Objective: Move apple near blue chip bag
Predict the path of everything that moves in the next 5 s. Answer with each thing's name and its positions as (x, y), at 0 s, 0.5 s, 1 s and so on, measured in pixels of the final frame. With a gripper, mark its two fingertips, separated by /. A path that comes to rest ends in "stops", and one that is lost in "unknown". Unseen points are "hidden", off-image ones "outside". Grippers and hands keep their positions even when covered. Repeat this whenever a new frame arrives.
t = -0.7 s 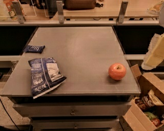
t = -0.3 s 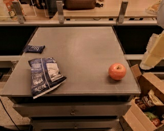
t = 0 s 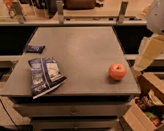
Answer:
red apple: (117, 72) (117, 72) (117, 72) (117, 72) (117, 72) (117, 72) (117, 69) (113, 65) (98, 63) (81, 63) (71, 69)
robot gripper: (138, 69)/(137, 17) (132, 75)/(127, 28) (127, 81)/(123, 38) (123, 84)/(120, 47) (120, 86)/(118, 52) (120, 85)/(118, 54) (119, 80)/(117, 58) (115, 75)/(113, 58) (102, 73)/(98, 55) (86, 74)/(81, 55) (76, 79)/(70, 61)

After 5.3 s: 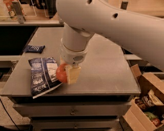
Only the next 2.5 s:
red apple: (66, 73) (67, 73) (70, 71) (70, 69) (70, 69) (68, 69)
robot gripper: (71, 83)/(65, 65) (72, 83)/(67, 65) (74, 80)/(70, 63) (74, 78)/(71, 62) (73, 78)/(70, 61) (75, 83)/(70, 55)

